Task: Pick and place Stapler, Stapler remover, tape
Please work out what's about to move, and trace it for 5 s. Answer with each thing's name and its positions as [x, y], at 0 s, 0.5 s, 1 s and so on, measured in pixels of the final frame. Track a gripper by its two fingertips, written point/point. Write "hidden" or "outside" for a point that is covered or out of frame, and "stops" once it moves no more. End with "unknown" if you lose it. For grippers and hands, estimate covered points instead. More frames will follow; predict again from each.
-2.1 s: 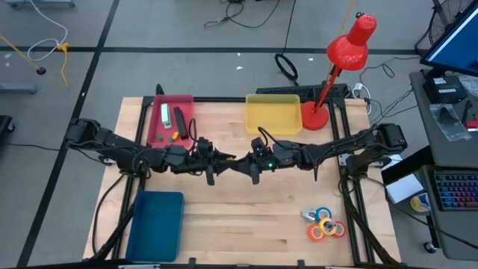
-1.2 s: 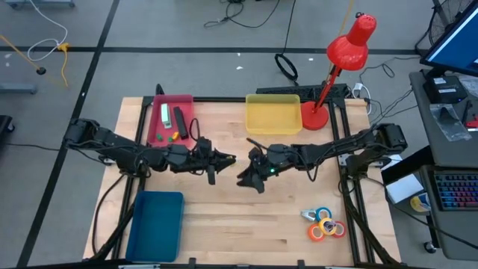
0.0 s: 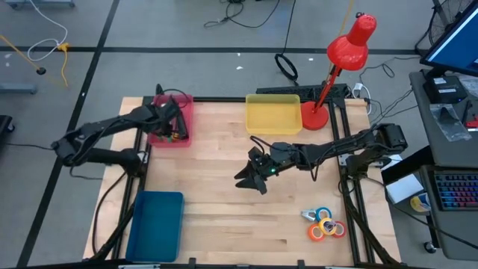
robot's left gripper: [164, 132]/[167, 132] [162, 133]/[165, 134] [163, 133]/[168, 134] [165, 135]/[174, 137] [181, 125]/[189, 127] [191, 124]/[196, 129] stops
robot's right gripper: [235, 185]/[235, 178] [234, 182]/[234, 175] [234, 182]/[234, 175] [238, 192]/[237, 185] [259, 200]/[259, 193] [296, 201]/[302, 195] [318, 218]/[328, 215] [329, 222]/[339, 218] [327, 224]/[336, 219] [325, 224]/[333, 219] [330, 227]/[338, 222]

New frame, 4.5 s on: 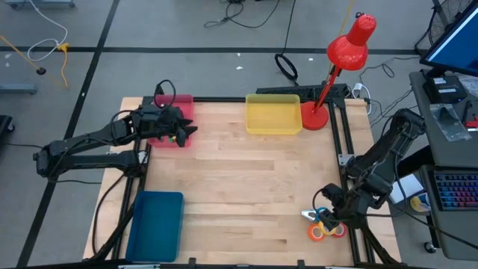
lavender staple remover: [331, 225] hidden hidden hidden hidden hidden hidden hidden hidden hidden [315, 207]
robot's right gripper: [325, 224]/[333, 219] [330, 227]/[338, 222] [329, 228]/[338, 225] [330, 224]/[338, 222] [332, 223]/[337, 221] [332, 222]/[335, 221] [333, 221]/[334, 221] [333, 222]/[333, 222] [334, 221]/[334, 221] [331, 217]/[331, 217] [316, 204]/[316, 204]

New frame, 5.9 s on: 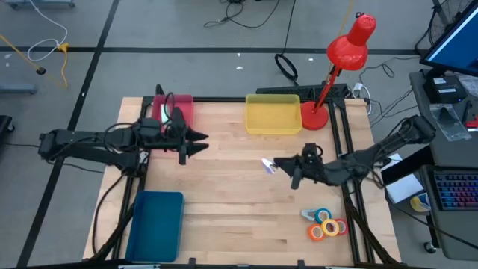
lavender staple remover: [269, 166] [253, 167] [248, 157] [248, 159] [248, 160] [248, 163] [247, 166] [247, 169] [246, 171] [246, 174] [247, 176]
robot's left gripper: [209, 137]/[210, 145] [226, 149]/[225, 158] [231, 149]/[234, 161] [241, 154]/[243, 167] [248, 159]/[249, 173] [247, 162]/[247, 176] [247, 164]/[247, 177] [248, 165]/[248, 178] [250, 168]/[249, 182] [250, 169]/[249, 183] [248, 174]/[248, 180]
robot's right gripper: [274, 160]/[274, 160] [259, 160]/[259, 160] [253, 151]/[253, 151] [252, 150]/[252, 150] [252, 153]/[252, 153] [251, 159]/[251, 159] [250, 160]/[250, 160] [250, 162]/[250, 162] [248, 164]/[248, 164] [249, 168]/[249, 168] [248, 169]/[248, 169]

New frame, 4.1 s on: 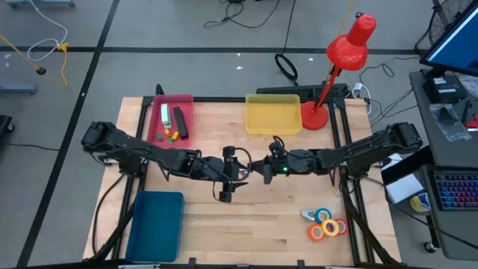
lavender staple remover: [246, 172] [246, 174] [247, 177] [247, 178] [246, 178] hidden hidden hidden hidden hidden [159, 214]
robot's left gripper: [249, 169]/[249, 182] [249, 170]/[248, 183] [248, 175]/[248, 180] [248, 179]/[248, 180] [243, 183]/[243, 183] [197, 188]/[197, 188] [164, 216]/[164, 216] [161, 216]/[161, 216] [162, 212]/[164, 214] [156, 212]/[160, 219] [175, 194]/[179, 200]
robot's right gripper: [248, 165]/[248, 165] [249, 168]/[249, 168] [248, 169]/[248, 169] [248, 169]/[248, 169] [248, 172]/[249, 171] [248, 171]/[250, 169] [248, 172]/[250, 169] [248, 175]/[249, 172] [256, 194]/[257, 190] [282, 208]/[283, 206] [294, 209]/[294, 206]

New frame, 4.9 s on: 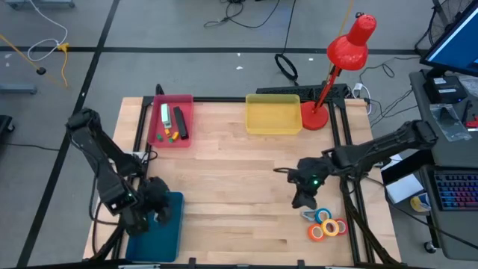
light blue staple remover: [308, 215] [308, 215] [308, 215] [308, 215] [308, 215] [308, 215] hidden hidden [276, 197] [266, 187] [249, 170]
robot's left gripper: [171, 199]/[175, 205] [185, 178]/[189, 184] [208, 168]/[212, 176] [216, 163]/[218, 172] [216, 163]/[218, 171] [216, 162]/[218, 171] [216, 162]/[218, 170] [216, 160]/[219, 168] [233, 172]/[234, 181] [241, 177]/[242, 186] [239, 173]/[241, 181]
robot's right gripper: [293, 208]/[293, 205] [312, 213]/[312, 210] [314, 207]/[315, 205] [311, 212]/[314, 206] [310, 211]/[312, 205] [311, 211]/[313, 205] [312, 209]/[313, 206] [309, 207]/[309, 206] [278, 196]/[278, 196] [267, 186]/[268, 186] [251, 169]/[252, 168]

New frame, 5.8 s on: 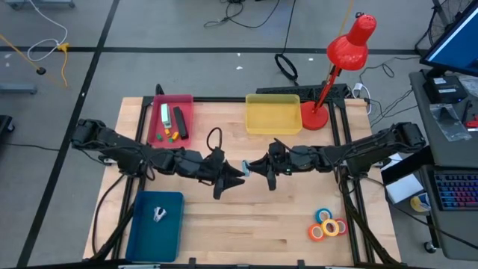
light blue staple remover: [246, 168] [246, 167] [245, 169] [246, 170] [246, 172] [241, 184] [213, 200] [180, 218] [161, 229] hidden hidden
robot's left gripper: [245, 174]/[246, 181] [245, 175]/[246, 181] [243, 184]/[243, 188] [245, 178]/[245, 182] [246, 177]/[246, 178] [241, 189]/[241, 189] [214, 206]/[214, 206] [173, 220]/[173, 220] [159, 234]/[159, 234] [161, 239]/[161, 239] [160, 238]/[161, 239]
robot's right gripper: [248, 167]/[248, 166] [247, 166]/[248, 165] [247, 166]/[247, 166] [248, 170]/[248, 169] [248, 169]/[248, 169] [249, 176]/[249, 172] [251, 184]/[252, 178] [251, 183]/[252, 177] [250, 177]/[251, 171] stops

